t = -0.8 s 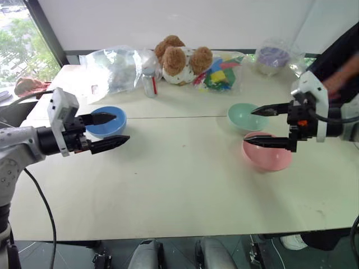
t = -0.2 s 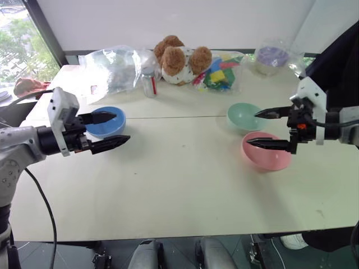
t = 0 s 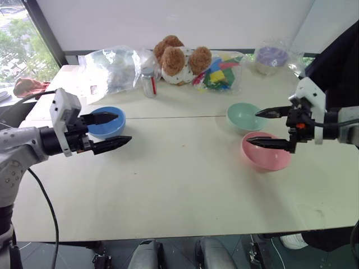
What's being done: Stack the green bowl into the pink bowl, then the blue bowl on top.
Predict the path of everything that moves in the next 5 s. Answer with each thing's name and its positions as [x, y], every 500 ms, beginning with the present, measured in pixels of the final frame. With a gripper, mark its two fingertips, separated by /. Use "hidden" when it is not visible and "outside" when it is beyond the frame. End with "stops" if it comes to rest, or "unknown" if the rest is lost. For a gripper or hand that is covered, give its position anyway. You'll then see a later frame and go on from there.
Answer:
pink bowl: [266, 151] [266, 151] [254, 147] [212, 149] [186, 153] stops
green bowl: [246, 118] [246, 118] [246, 118] [246, 118] [246, 118] [246, 118] [239, 121] [205, 138] [181, 150] [183, 151] [187, 151]
left gripper: [119, 115]/[132, 137] [122, 117]/[135, 139] [124, 116]/[136, 138] [124, 113]/[137, 136] [125, 113]/[138, 135] [127, 112]/[139, 134] [128, 110]/[140, 132] [126, 112]/[137, 135] [125, 117]/[135, 140] [105, 119]/[117, 140] [97, 123]/[107, 136]
right gripper: [255, 115]/[246, 140] [258, 145]/[247, 166] [251, 154]/[241, 166] [214, 163]/[209, 170] [189, 147]/[195, 168] [213, 127]/[215, 152] [233, 128]/[228, 142] [210, 147]/[207, 159] [189, 158]/[195, 173] [192, 130]/[195, 153] [201, 108]/[198, 135]

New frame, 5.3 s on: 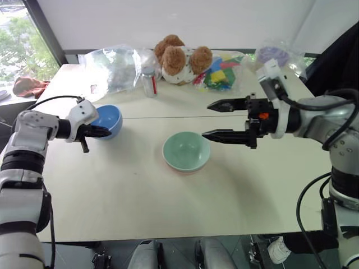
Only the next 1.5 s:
blue bowl: [103, 122] [155, 107] [188, 138] [187, 150]
left gripper: [109, 129]/[112, 133] [152, 117]/[154, 123] [180, 144]/[177, 155] [186, 137]/[171, 165]
right gripper: [206, 108]/[201, 134] [223, 107]/[215, 134] [247, 117]/[236, 142] [248, 117]/[236, 142]

